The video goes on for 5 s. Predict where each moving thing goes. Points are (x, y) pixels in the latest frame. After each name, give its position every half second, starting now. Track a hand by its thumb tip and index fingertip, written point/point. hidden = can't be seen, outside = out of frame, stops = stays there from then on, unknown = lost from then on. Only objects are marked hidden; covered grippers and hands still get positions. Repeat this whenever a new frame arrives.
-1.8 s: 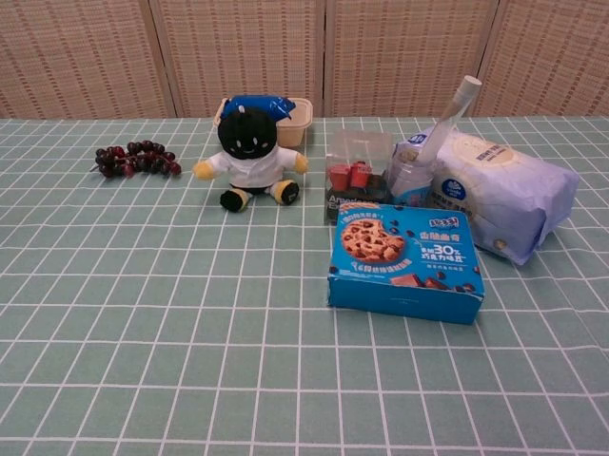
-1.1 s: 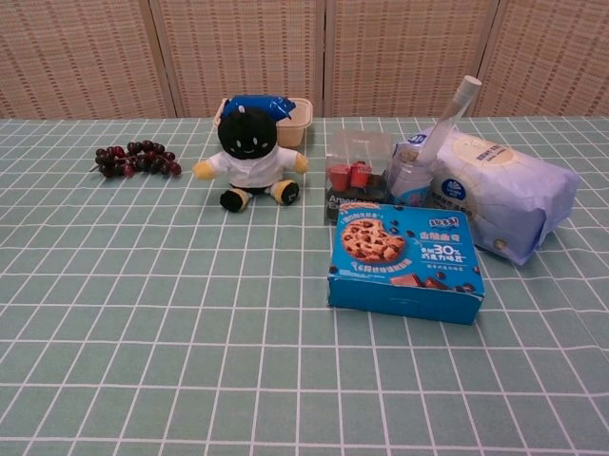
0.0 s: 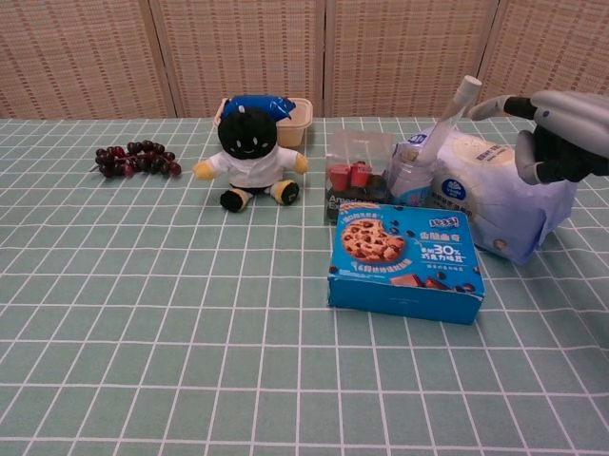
clear test tube with white cap: (436, 140) (427, 137) (421, 144) (424, 145) (425, 145) (425, 145) (425, 144) (425, 137) (432, 113) (445, 79) (437, 55)
right robot hand: (524, 135)/(470, 115) (490, 138)/(438, 120) (473, 139)/(422, 120) (462, 164)/(435, 101) (453, 160)/(448, 104) (433, 162)/(428, 120) (423, 154)/(417, 132) (417, 142)/(412, 133) (425, 117)/(419, 107) (442, 78)/(432, 65) (449, 28)/(434, 16)

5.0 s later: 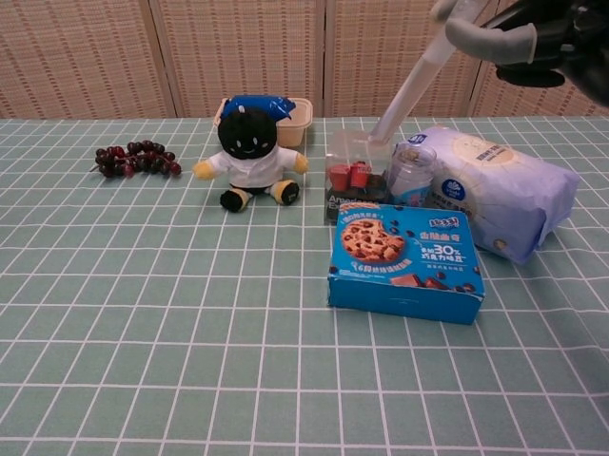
clear test tube with white cap: (437, 55) (427, 78) (419, 90) (436, 93) (442, 81) (451, 73) (456, 89) (457, 84) (463, 105) (471, 61) (473, 58)
right robot hand: (449, 28)/(434, 16) (432, 62)/(415, 51) (424, 78)/(405, 65) (440, 87)/(422, 70) (453, 67)/(435, 51) (463, 55)/(445, 39) (453, 91)/(437, 77) (467, 65)/(448, 52) (457, 111)/(442, 97) (474, 45)/(463, 33) (471, 48)/(463, 36)

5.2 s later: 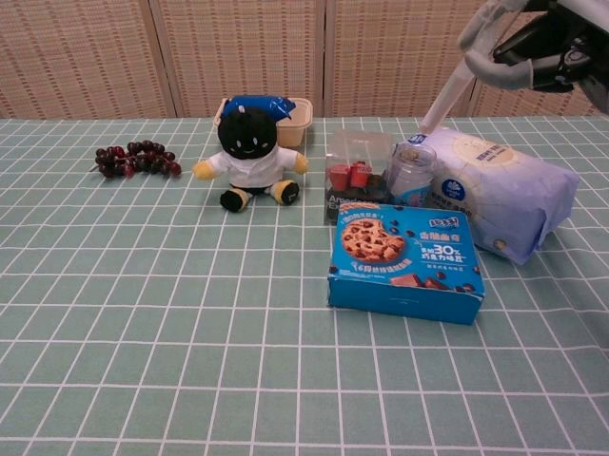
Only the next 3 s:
clear test tube with white cap: (473, 61) (462, 75) (458, 92) (458, 119) (438, 148) (430, 146) (430, 146)
right robot hand: (468, 57)/(462, 45) (454, 73)/(448, 63) (449, 90)/(444, 83) (453, 112)/(449, 104) (453, 131)/(452, 94) (507, 139)/(502, 48) (579, 147)/(569, 23)

